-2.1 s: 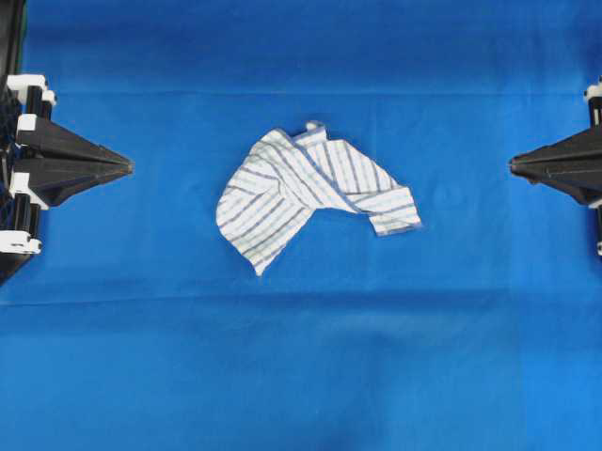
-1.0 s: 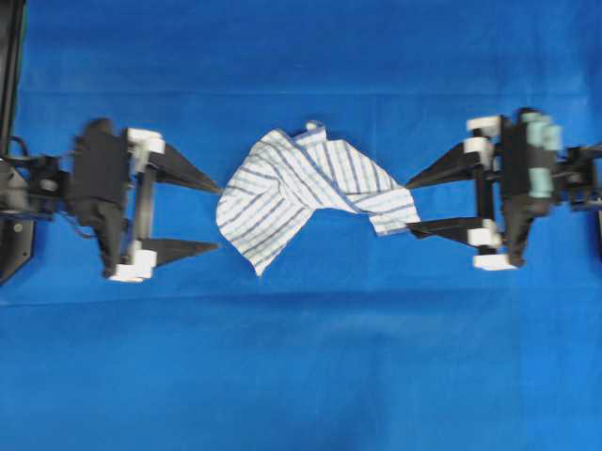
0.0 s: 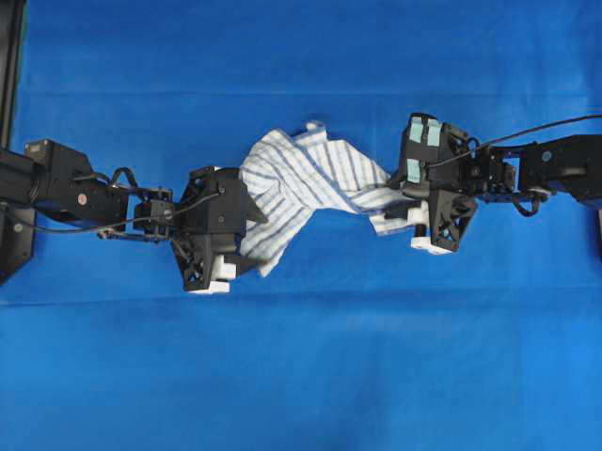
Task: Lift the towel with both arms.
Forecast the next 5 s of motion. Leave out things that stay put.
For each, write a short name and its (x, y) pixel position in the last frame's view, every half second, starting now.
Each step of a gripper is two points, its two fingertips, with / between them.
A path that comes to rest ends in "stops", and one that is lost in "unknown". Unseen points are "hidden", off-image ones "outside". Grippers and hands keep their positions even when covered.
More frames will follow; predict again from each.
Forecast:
white towel with blue stripes: (310, 189) (311, 188) (311, 176) (312, 137) (318, 127) (335, 163) (347, 187) (347, 187) (347, 187) (347, 185) (348, 181)
robot's left gripper: (270, 222)/(268, 263) (267, 230)/(267, 234) (241, 188)/(241, 193) (214, 135)/(214, 142) (218, 124)/(218, 132) (205, 72)/(203, 168) (239, 120)/(238, 202) (280, 172)/(280, 239) (281, 197)/(281, 256) (281, 218)/(281, 236) (277, 207)/(277, 211)
robot's right gripper: (383, 219)/(388, 178) (383, 204)/(385, 186) (387, 168)/(390, 146) (413, 109)/(416, 80) (420, 96)/(423, 66) (416, 120)/(427, 30) (395, 185)/(400, 109) (379, 239)/(382, 177) (371, 256)/(375, 201) (371, 240)/(373, 217) (367, 232)/(368, 215)

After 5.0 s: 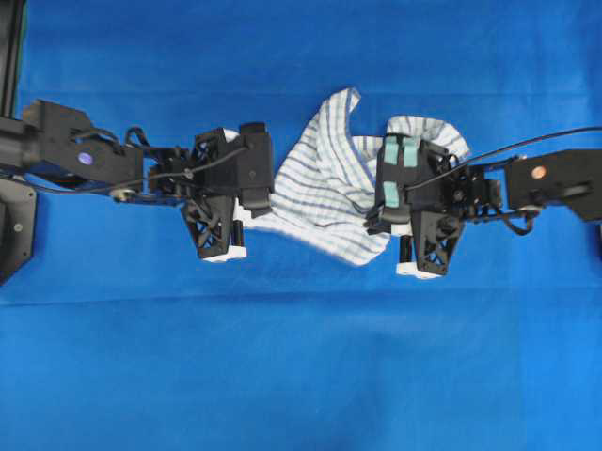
white towel with blue stripes: (348, 181) (335, 186) (314, 137) (304, 108) (330, 149) (348, 174) (346, 172) (345, 171) (346, 172) (347, 172) (349, 167)
robot's left gripper: (277, 206)/(277, 211) (260, 165)/(260, 170) (212, 96)/(212, 102) (184, 56)/(184, 63) (176, 5)/(180, 93) (197, 31)/(200, 129) (274, 98)/(279, 175) (310, 140)/(310, 204) (327, 150)/(328, 208) (325, 169)/(325, 183) (322, 168)/(322, 172)
robot's right gripper: (367, 232)/(368, 215) (365, 181)/(367, 161) (361, 97)/(365, 69) (368, 59)/(373, 28) (365, 80)/(375, 8) (364, 107)/(378, 9) (389, 200)/(398, 125) (398, 238)/(406, 178) (394, 256)/(403, 203) (394, 235)/(398, 214) (387, 229)/(391, 211)

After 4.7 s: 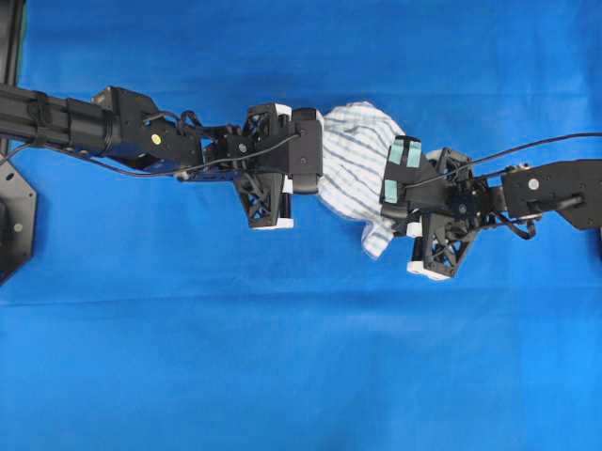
white towel with blue stripes: (347, 172) (350, 163) (341, 124) (328, 77) (324, 78) (319, 124) (314, 170) stops
robot's left gripper: (323, 175)/(323, 179) (317, 157)/(317, 161) (286, 111)/(286, 116) (233, 40)/(233, 46) (213, 19)/(214, 26) outside/(212, 71) (210, 0)/(213, 108) (257, 115)/(252, 195) (272, 169)/(264, 234) (283, 191)/(276, 248) (280, 208)/(279, 218)
robot's right gripper: (394, 233)/(397, 216) (383, 215)/(387, 195) (400, 126)/(407, 103) (425, 32)/(435, 2) (430, 3)/outside (407, 40)/outside (405, 55)/outside (370, 169)/(384, 96) (375, 216)/(384, 156) (367, 228)/(375, 175) (367, 208)/(370, 190)

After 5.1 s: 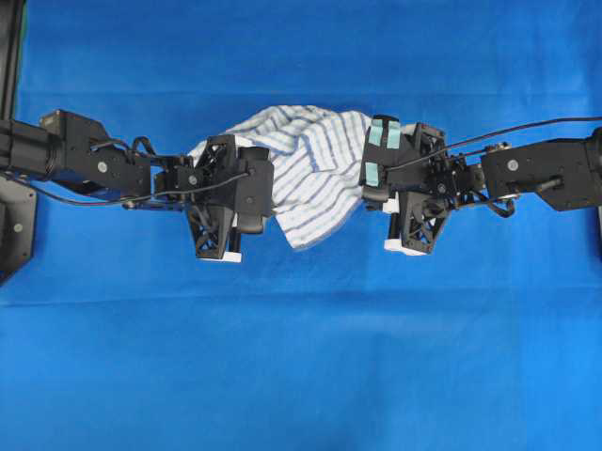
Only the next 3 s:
white towel with blue stripes: (314, 168) (310, 171) (306, 164) (273, 113) (269, 85) (271, 73) (299, 142)
robot's left gripper: (278, 208)/(278, 212) (268, 193)/(267, 198) (238, 139)/(238, 146) (190, 71)/(191, 79) (154, 12)/(155, 23) (161, 15)/(162, 26) outside/(157, 75)
robot's right gripper: (366, 207)/(369, 191) (360, 194)/(363, 177) (360, 130)/(365, 110) (366, 49)/(374, 23) outside (392, 0)/outside (383, 36)/outside

